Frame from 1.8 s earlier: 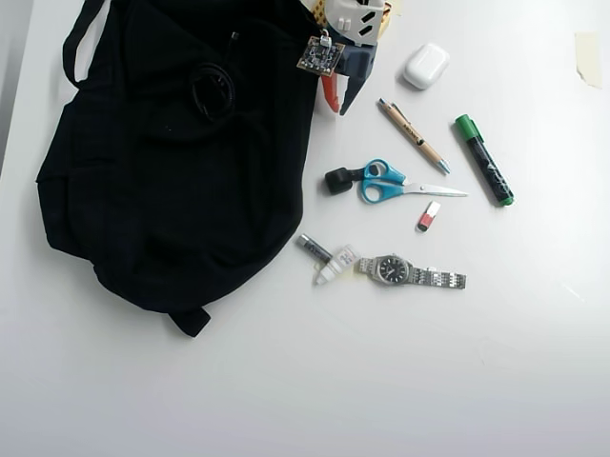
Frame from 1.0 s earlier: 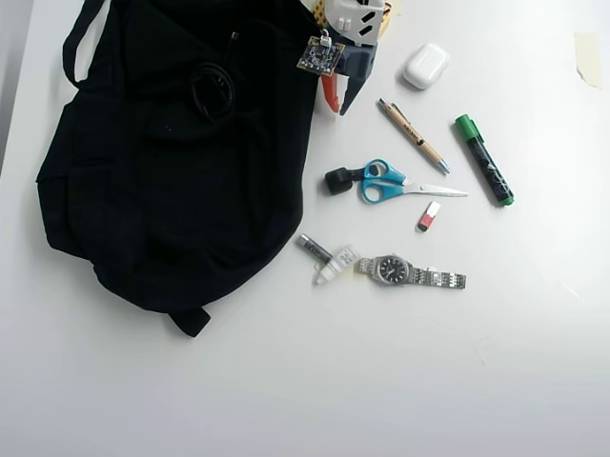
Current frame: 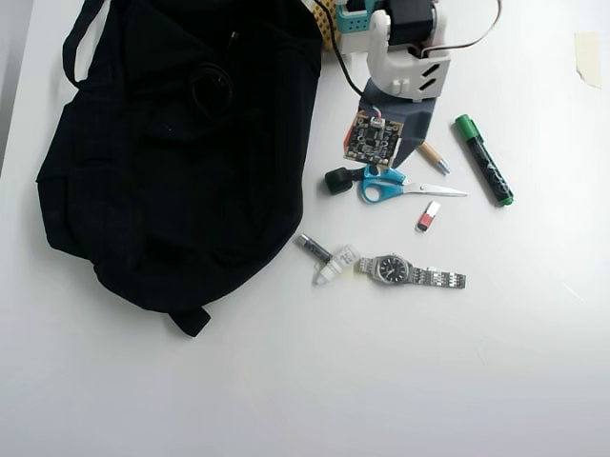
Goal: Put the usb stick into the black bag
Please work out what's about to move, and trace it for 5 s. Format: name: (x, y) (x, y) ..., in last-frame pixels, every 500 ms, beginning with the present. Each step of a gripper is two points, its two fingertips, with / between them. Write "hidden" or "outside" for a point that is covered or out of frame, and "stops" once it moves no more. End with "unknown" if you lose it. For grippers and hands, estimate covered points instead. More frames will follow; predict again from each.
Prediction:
red and white usb stick: (429, 216) (429, 216) hidden hidden hidden hidden (437, 216) (438, 215) hidden hidden (462, 210)
gripper with orange and grey fingers: (355, 158)/(393, 169) (380, 191)/(440, 209) (395, 190)/(454, 211) (392, 201)/(449, 219) (389, 211)/(445, 227) (417, 221)/(452, 224) (426, 222)/(462, 220) (438, 218)/(462, 218) (448, 213)/(463, 216) (445, 208)/(463, 213) (443, 198)/(482, 209)

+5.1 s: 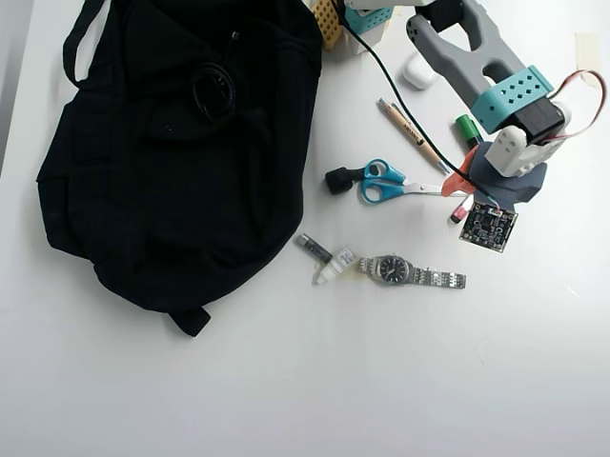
red and white usb stick: (462, 210) (462, 210) (462, 210) (462, 210) (462, 210) hidden hidden (422, 228) (206, 167) (165, 149) (164, 148)
gripper with orange and grey fingers: (442, 194)/(491, 208) (444, 209)/(488, 215) (444, 208)/(489, 215) (445, 206)/(490, 214) (445, 206)/(489, 215) (469, 214)/(483, 218) (466, 211)/(480, 215) (422, 224)/(435, 232) (196, 166)/(203, 176) (300, 91)/(309, 97) (358, 107)/(365, 110)

